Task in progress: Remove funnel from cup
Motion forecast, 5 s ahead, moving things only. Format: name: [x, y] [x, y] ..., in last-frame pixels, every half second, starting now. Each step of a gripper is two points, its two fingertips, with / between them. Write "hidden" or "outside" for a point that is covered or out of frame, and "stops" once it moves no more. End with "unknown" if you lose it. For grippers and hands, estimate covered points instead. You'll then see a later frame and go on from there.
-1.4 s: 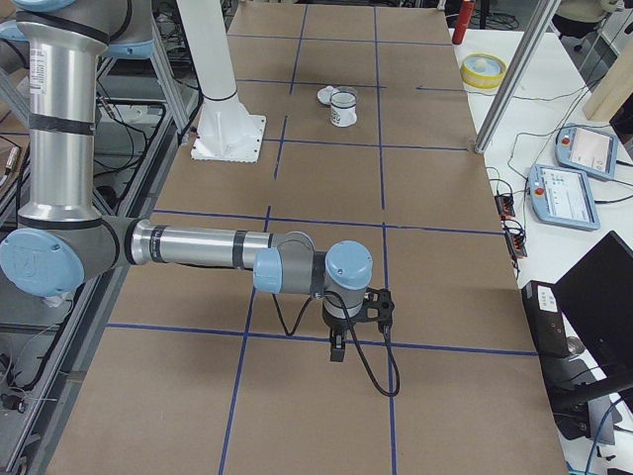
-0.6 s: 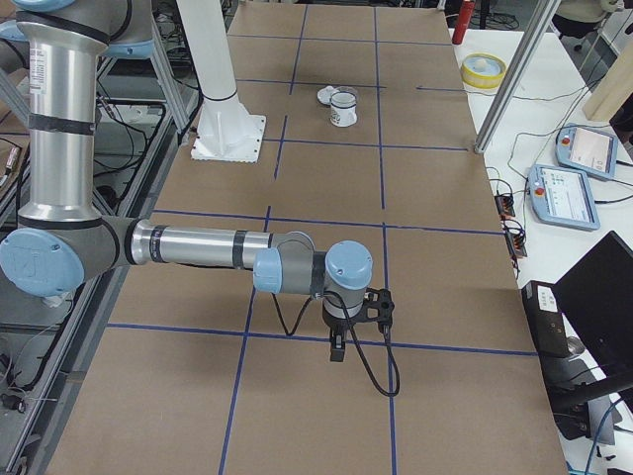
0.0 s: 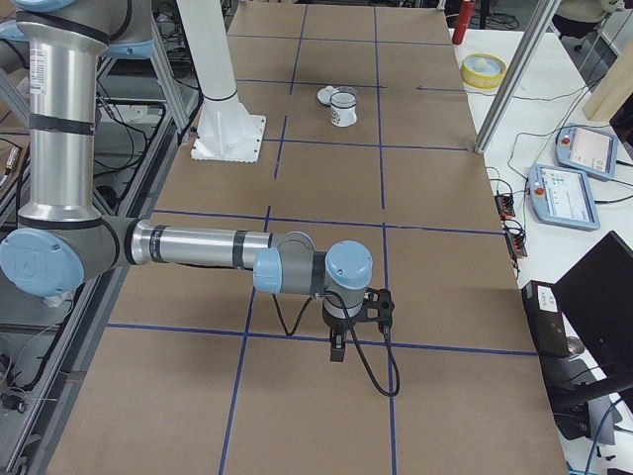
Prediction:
clear glass funnel: [344, 97] [344, 97] [344, 97] [344, 97] [344, 97] [344, 97] [343, 96] [341, 94] [339, 91] [338, 78] [374, 69]
robot's left gripper: outside outside outside [390, 8]/[390, 13] [376, 52]/[380, 58] [360, 86]/[364, 97] [349, 99]/[352, 112] [344, 102]/[347, 113] [343, 105]/[343, 105] [343, 86]/[343, 86] [379, 50]/[380, 50]

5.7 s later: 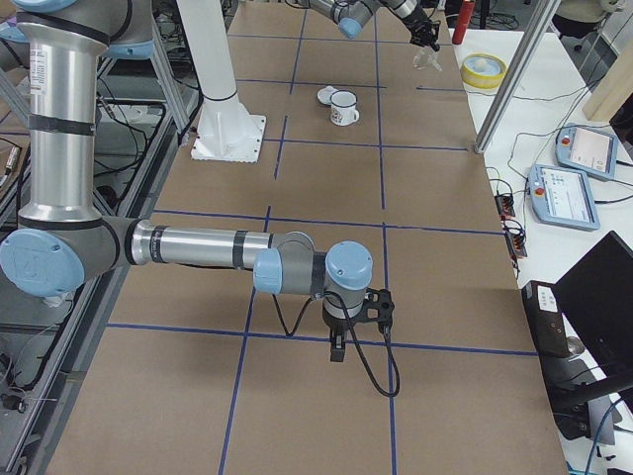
clear glass funnel: [426, 59] [425, 72] [423, 85] [421, 92] [416, 91] [413, 91] stops
robot's left gripper: [435, 54]/[436, 54] [432, 75]/[433, 75] [428, 83]/[429, 83] [427, 85]/[428, 85] [422, 86]/[433, 79] [413, 77]/[428, 72] [407, 75]/[421, 74] [377, 55]/[383, 63] [354, 57]/[356, 65] [331, 78]/[331, 88] [328, 84]/[329, 96]

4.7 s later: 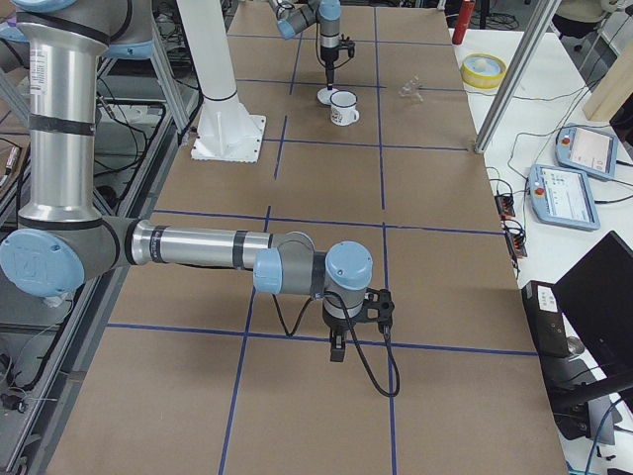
white lid with knob: [329, 95] [329, 95] [329, 95] [329, 95] [329, 95] [329, 95] [329, 95] [333, 88] [336, 81] [343, 80] [350, 80]
robot's left gripper: [328, 82]/[329, 93] [328, 85]/[329, 96] [329, 85]/[330, 97] [329, 86]/[330, 97] [329, 86]/[330, 97] [329, 86]/[330, 98] [329, 88]/[330, 98] [329, 91]/[329, 96] [333, 82]/[334, 87] [342, 57]/[343, 61] [351, 66]/[352, 70]

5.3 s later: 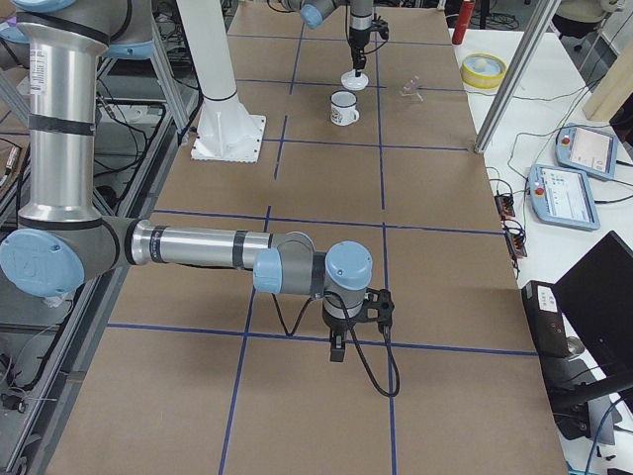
white lid with knob: [354, 80] [349, 89] [346, 93] stops
robot's left gripper: [354, 75]/[356, 79] [351, 85]/[353, 90] [345, 89]/[346, 94] [344, 89]/[346, 94] [344, 89]/[346, 94] [344, 90]/[345, 95] [343, 91]/[345, 96] [342, 87]/[347, 97] [355, 59]/[356, 70] outside/[376, 7] outside

